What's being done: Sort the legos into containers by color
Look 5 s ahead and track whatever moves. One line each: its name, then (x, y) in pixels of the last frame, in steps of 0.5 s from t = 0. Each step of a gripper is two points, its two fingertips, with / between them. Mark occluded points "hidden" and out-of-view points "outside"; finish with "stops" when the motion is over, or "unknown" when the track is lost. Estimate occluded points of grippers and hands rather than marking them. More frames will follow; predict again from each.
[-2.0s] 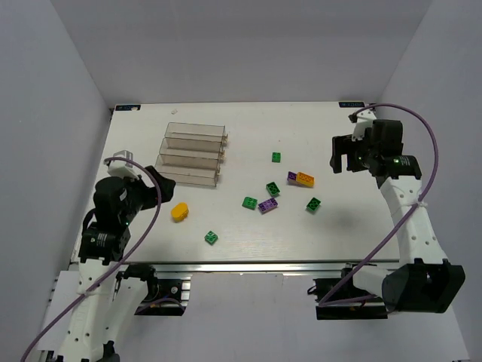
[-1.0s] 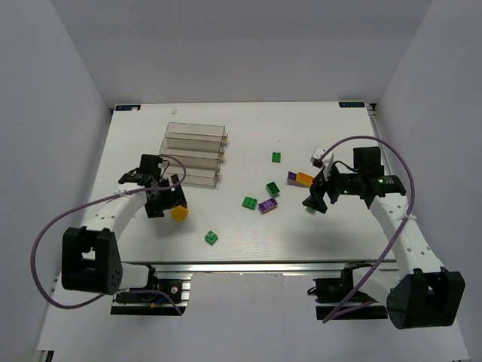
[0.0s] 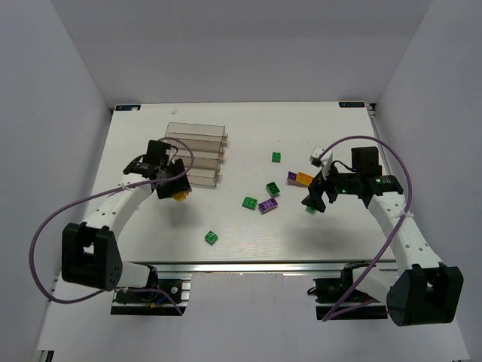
yellow rounded lego: (180, 194) (188, 158) (193, 169) (194, 170) (194, 170) (194, 170) (194, 170) hidden hidden hidden (194, 170)
yellow-orange long lego brick: (305, 179) (305, 179) (305, 179) (305, 179) (305, 179) (304, 181) (285, 174) (258, 182) (254, 184) (254, 183) (254, 179)
purple lego piece: (293, 178) (293, 178) (293, 178) (293, 178) (293, 178) (292, 179) (273, 172) (245, 181) (241, 184) (239, 182) (213, 161)
robot's left gripper: (174, 195)/(190, 189) (182, 159)/(196, 151) (179, 160)/(197, 150) (178, 160)/(195, 151) (173, 174)/(190, 165) (181, 180)/(197, 171) (211, 181)/(222, 173) (229, 179)/(239, 173) (238, 183)/(242, 180) (239, 184)/(241, 182) (205, 161)/(209, 159)
robot's right gripper: (302, 201)/(312, 182) (302, 201)/(312, 182) (300, 196)/(313, 179) (305, 189)/(316, 172) (304, 190)/(307, 175) (305, 184)/(306, 177) (283, 177)/(283, 169) (259, 187)/(258, 179) (255, 189)/(255, 180) (256, 188)/(256, 179) (255, 183)/(256, 175)

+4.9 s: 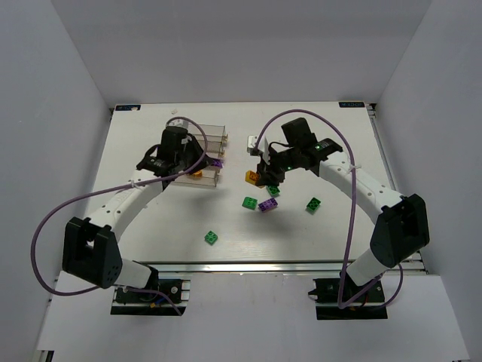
yellow-orange long lego brick: (254, 179) (253, 179) (226, 166) (213, 168) (206, 168) stops
purple lego piece: (215, 162) (198, 152) (184, 155) stops
purple long lego brick: (267, 205) (267, 205) (267, 205) (267, 205) (267, 205) (267, 205) (267, 205) (267, 205) (247, 163) hidden (209, 155)
robot's left gripper: (208, 163)/(211, 161) (192, 151)/(196, 148) (177, 149)/(191, 141) (166, 190)/(180, 180) (196, 201)/(203, 197) (205, 208)/(218, 202) (191, 224)/(207, 214) (187, 228)/(203, 216) (185, 236)/(200, 224) (186, 238)/(201, 225) (192, 244)/(207, 231)
robot's right gripper: (255, 183)/(256, 175) (254, 184)/(255, 176) (227, 171)/(228, 164) (199, 162)/(202, 155) (206, 158)/(209, 152) (267, 196)/(263, 175) (269, 209)/(261, 190) (268, 210)/(264, 202) (239, 163)/(239, 155) (203, 148)/(207, 141) (203, 148)/(212, 135)

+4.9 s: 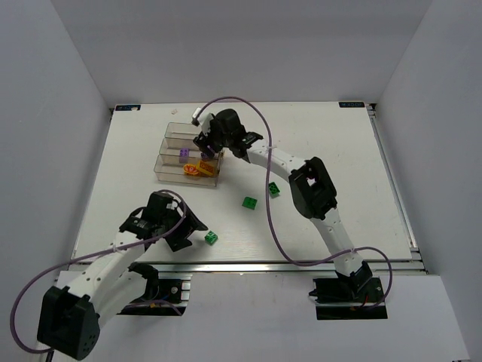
green lego brick: (211, 238) (211, 238) (214, 238) hidden hidden hidden (203, 136) stops
green lego brick: hidden (276, 157) (276, 157) (276, 157) (276, 157) (276, 157) (276, 157) hidden (231, 121) (218, 134) (212, 140)
robot's left gripper: (192, 242)/(206, 228) (198, 243)/(214, 231) (209, 242)/(220, 236) (225, 181)/(234, 177) (197, 133)/(205, 129) (190, 137)/(205, 127) (191, 150)/(209, 140) (194, 199)/(209, 188) (199, 220)/(214, 208) (202, 222)/(216, 210) (228, 204)/(238, 200)
robot's right gripper: (201, 148)/(210, 134) (238, 137)/(250, 124) (262, 158)/(275, 147) (286, 166)/(286, 166) (292, 179)/(297, 175) (280, 172)/(294, 165) (272, 157)/(287, 156) (273, 158)/(280, 157) (228, 125)/(233, 121) (210, 134)/(219, 126) (239, 131)/(241, 129)

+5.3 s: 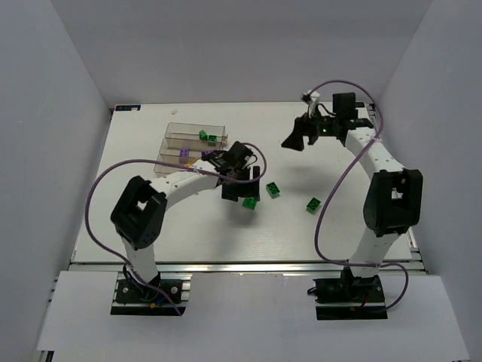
green lego brick: (250, 203) (250, 203) (251, 203) (253, 201) hidden hidden (197, 143) stops
robot's left gripper: (238, 199)/(258, 198) (240, 205)/(259, 196) (248, 204)/(262, 191) (251, 203)/(257, 198) (241, 155)/(249, 150) (196, 127)/(203, 123) (188, 133)/(201, 124) (188, 141)/(195, 137) (183, 190)/(196, 184) (180, 203)/(193, 195) (202, 198)/(205, 196)
robot's right gripper: (281, 144)/(291, 134) (294, 170)/(303, 159) (302, 170)/(312, 161) (306, 171)/(316, 161) (303, 178)/(306, 174) (281, 187)/(290, 178) (271, 188)/(284, 178) (269, 190)/(274, 186) (241, 148)/(247, 142) (208, 134)/(213, 129) (216, 138)/(226, 130)

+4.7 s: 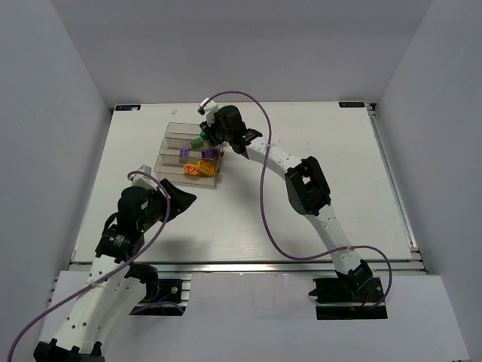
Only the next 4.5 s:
green lego brick: hidden hidden (313, 204) (313, 204) (312, 203) hidden hidden hidden hidden (215, 134)
robot's left gripper: (182, 203)/(195, 196) (209, 197)/(211, 196) (210, 202)/(216, 198) (204, 209)/(210, 206) (201, 212)/(208, 208) (199, 213)/(206, 209) (198, 212)/(205, 207) (196, 215)/(204, 210) (196, 214)/(203, 209) (191, 210)/(205, 202)
robot's right gripper: (207, 135)/(213, 129) (235, 134)/(236, 132) (301, 211)/(296, 191) (314, 212)/(303, 193) (315, 205)/(311, 199) (260, 150)/(261, 142) (208, 138)/(213, 131) (207, 126)/(214, 120) (200, 135)/(211, 124) (213, 143)/(227, 128)

